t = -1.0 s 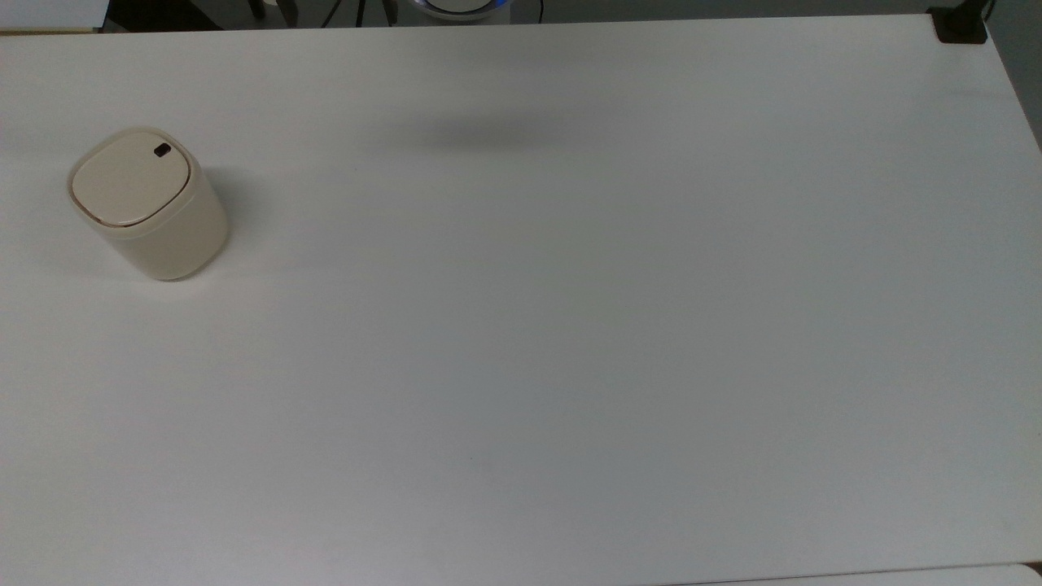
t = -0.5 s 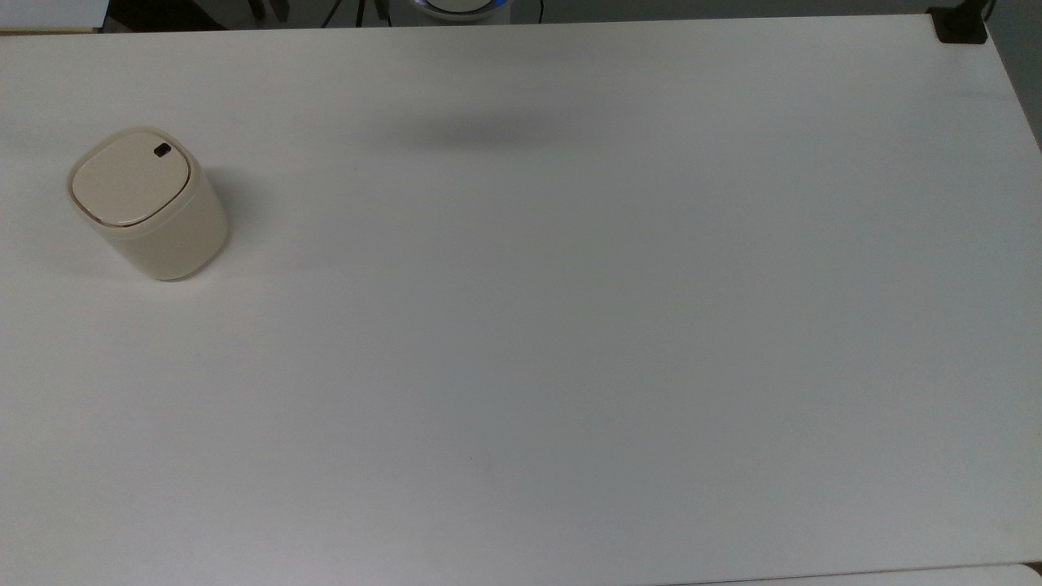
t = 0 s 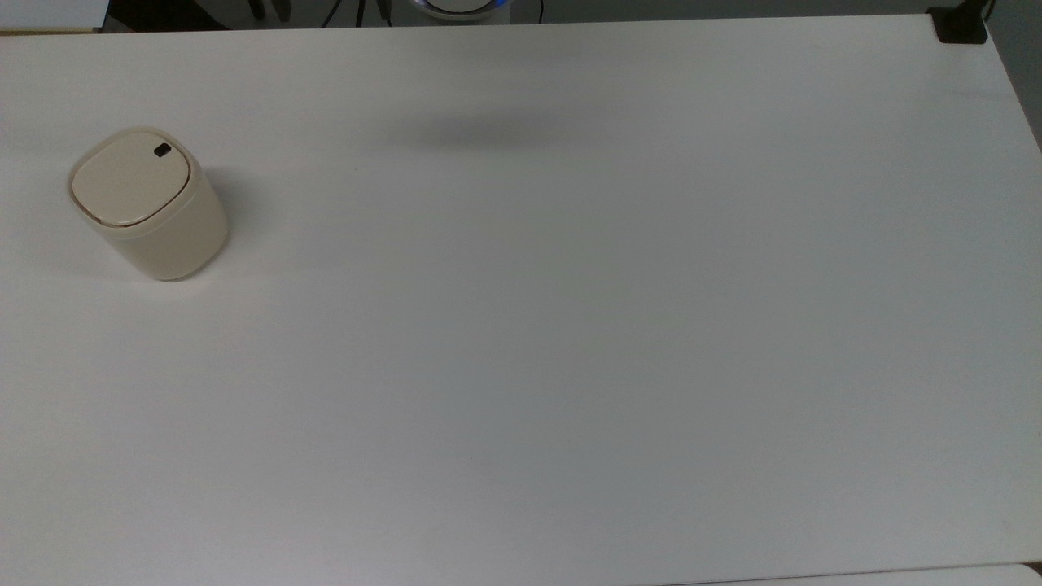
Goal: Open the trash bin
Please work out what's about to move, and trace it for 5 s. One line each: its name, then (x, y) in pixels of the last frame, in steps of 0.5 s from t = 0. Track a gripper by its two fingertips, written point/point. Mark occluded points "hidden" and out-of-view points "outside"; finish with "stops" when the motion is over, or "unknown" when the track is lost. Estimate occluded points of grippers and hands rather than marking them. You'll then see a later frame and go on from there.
black robot gripper: outside outside outside outside outside outside outside outside outside (149, 82)/(180, 27) (122, 120)/(146, 76)

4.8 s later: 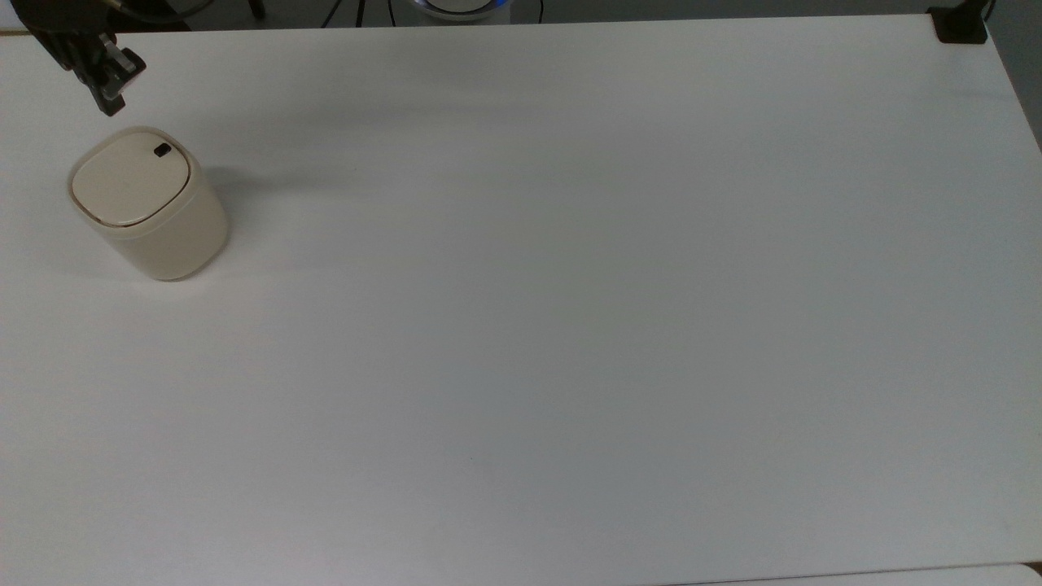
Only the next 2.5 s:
cream trash bin lid: (130, 179) (130, 179) (130, 180) (129, 180) (112, 176) (75, 174)
black robot gripper: (112, 112)/(140, 67) (142, 136)/(160, 98) (153, 156)/(171, 122) (157, 165)/(176, 134) (158, 148)/(178, 109) (169, 117)/(190, 60)

